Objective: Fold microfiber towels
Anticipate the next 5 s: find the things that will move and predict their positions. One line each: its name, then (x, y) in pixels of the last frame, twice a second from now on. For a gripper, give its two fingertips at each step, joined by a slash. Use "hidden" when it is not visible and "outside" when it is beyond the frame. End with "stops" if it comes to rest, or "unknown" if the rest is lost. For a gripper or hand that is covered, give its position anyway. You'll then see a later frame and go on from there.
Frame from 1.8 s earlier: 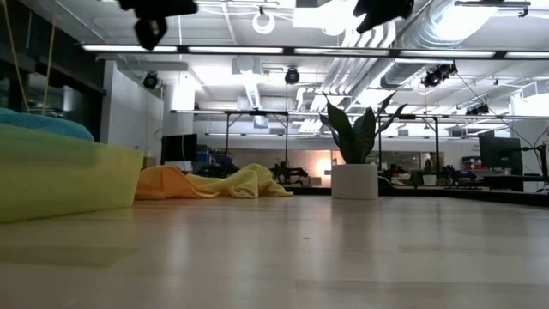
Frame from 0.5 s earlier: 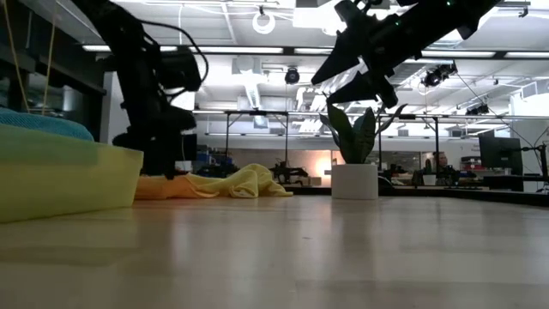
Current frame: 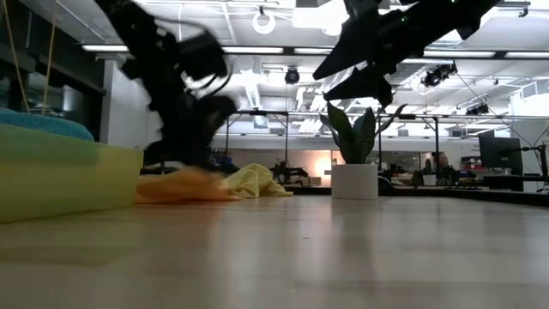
orange microfiber towel: (182, 186) (259, 179) (263, 177) (266, 175) (290, 154) (313, 137) (322, 189) (339, 189) (356, 203) (360, 201) (360, 201)
yellow microfiber towel: (245, 183) hidden hidden (290, 185) (290, 185) (290, 185) (290, 185) hidden (290, 185) stops
robot's left gripper: (213, 179)/(213, 179) (322, 141)/(322, 141) (330, 132)/(331, 132) (328, 135)/(329, 134) (322, 112)/(322, 111) (291, 61)/(292, 60) (249, 162)/(252, 159) (282, 120)/(291, 98) (324, 97)/(334, 78) (375, 140)/(389, 126) (388, 185)/(408, 183)
robot's right gripper: (314, 78)/(323, 98) (388, 127)/(394, 137) (375, 192)/(392, 204) (367, 203)/(383, 213) (402, 191)/(402, 191) (408, 40)/(408, 40) (476, 114)/(476, 114) outside outside outside outside

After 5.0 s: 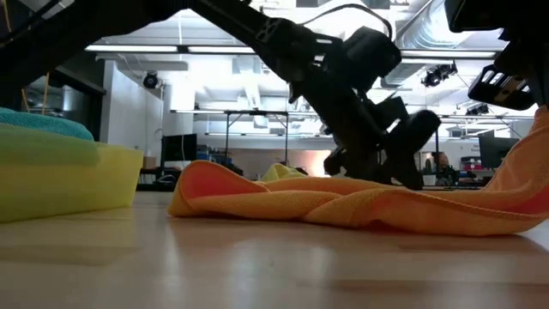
orange microfiber towel: (360, 201) (360, 201) (356, 158) (315, 106) (295, 90) (308, 92) (367, 107) (377, 146) (385, 181) (381, 195) (376, 209)
robot's left gripper: (388, 185)/(408, 183) (386, 192)/(387, 192) (335, 82)/(335, 82) (281, 15)/(281, 15) outside outside outside (303, 7)/(303, 7) (307, 108)/(307, 108) (294, 134)/(295, 134) (291, 130)/(298, 133)
robot's right gripper: outside outside (487, 108)/(487, 108) outside outside outside outside outside (517, 126)/(517, 126) (484, 143)/(484, 143) (476, 139)/(492, 137)

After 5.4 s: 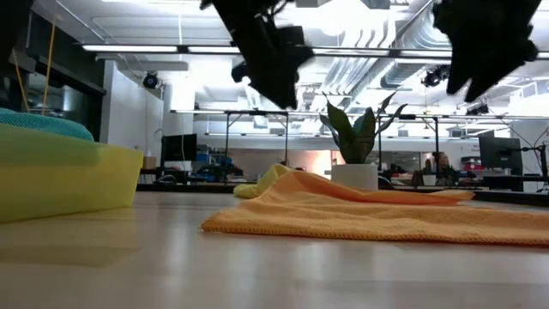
orange microfiber towel: (377, 213) (377, 213) (378, 214) (379, 215) (378, 215) (361, 220) (352, 223) (352, 223) (338, 240) (335, 245) (331, 245)
robot's left gripper: (283, 104)/(292, 105) (329, 93)/(330, 92) (319, 187)/(320, 187) (334, 105)/(334, 105) (276, 202)/(276, 202) (245, 240)/(245, 240) (224, 196)/(224, 196) (322, 175)/(322, 175) (317, 252)/(317, 252) (275, 279)/(275, 279) (279, 277)/(279, 277)
robot's right gripper: (451, 96)/(468, 102) outside outside outside outside (527, 83)/(527, 83) (492, 126)/(492, 126) (434, 167)/(434, 167) (435, 175)/(435, 175) (458, 179)/(458, 179) (396, 215)/(396, 215)

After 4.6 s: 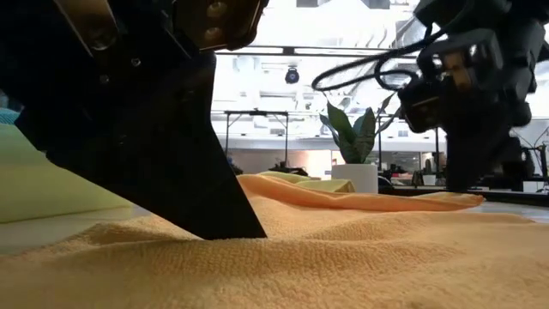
orange microfiber towel: (335, 245) (330, 245) (330, 245) (330, 245) (337, 244) (366, 243) (371, 241) (375, 239) stops
yellow microfiber towel: (285, 187) (281, 187) (280, 188) (280, 188) (280, 188) (279, 188) (278, 188) (277, 189) (241, 188) (215, 186) (213, 185)
robot's left gripper: (277, 278)/(277, 278) (279, 277)/(279, 277) (280, 277)/(280, 277) (296, 255)/(296, 255) (313, 186)/(313, 186) (241, 106)/(241, 106) (278, 97)/(278, 97) (277, 185)/(277, 185) (205, 191)/(205, 191) (201, 136)/(201, 136) (246, 57)/(246, 57)
robot's right gripper: (454, 191)/(454, 191) (386, 210)/(386, 210) (377, 176)/(377, 176) (442, 142)/(442, 142) (492, 212)/(492, 212) outside (527, 134)/(527, 134) (425, 150)/(425, 150) (393, 156)/(393, 156) (395, 146)/(395, 146) (479, 77)/(479, 77)

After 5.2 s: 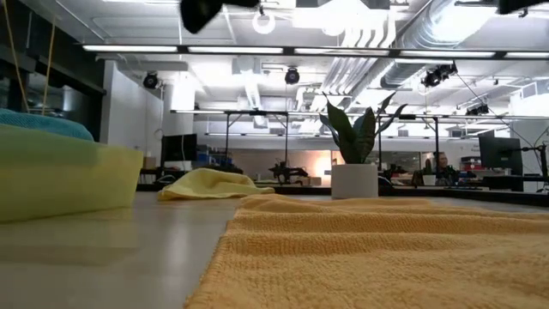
orange microfiber towel: (377, 239) (377, 239) (377, 239) (377, 239) (372, 238) (345, 234) (336, 229) stops
robot's left gripper: (265, 15)/(265, 15) (272, 138)/(272, 138) (279, 176)/(279, 176) (272, 185)/(272, 185) (251, 202)/(251, 202) (244, 199)/(244, 199) (245, 165)/(245, 165) (223, 80)/(222, 76) (194, 112)/(156, 79) (161, 226)/(100, 244) (176, 209)/(136, 224)
robot's right gripper: outside outside (546, 110)/(546, 110) (496, 118)/(496, 118) (466, 126)/(466, 126) (422, 135)/(422, 135) (408, 136)/(408, 136) (423, 113)/(423, 113) (425, 115)/(425, 115) (428, 121)/(428, 121) (427, 122)/(427, 122)

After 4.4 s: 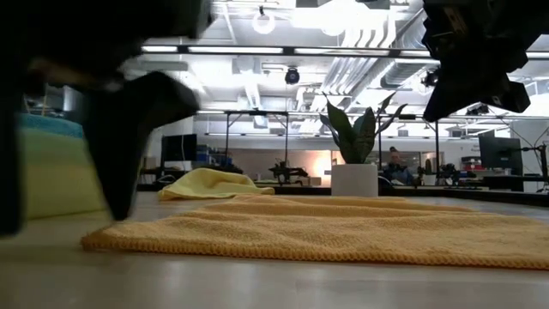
robot's left gripper: (167, 213)/(109, 224) (169, 216)/(126, 231) (200, 207)/(154, 224) (197, 219)/(147, 236) (197, 224)/(184, 230) (206, 210)/(206, 210) (184, 218)/(184, 218) (179, 220)/(179, 220) stops
robot's right gripper: (427, 119)/(427, 119) (427, 122)/(427, 122) (427, 121)/(427, 121) (424, 119)/(424, 119) (424, 119)/(424, 119) outside outside outside outside outside outside

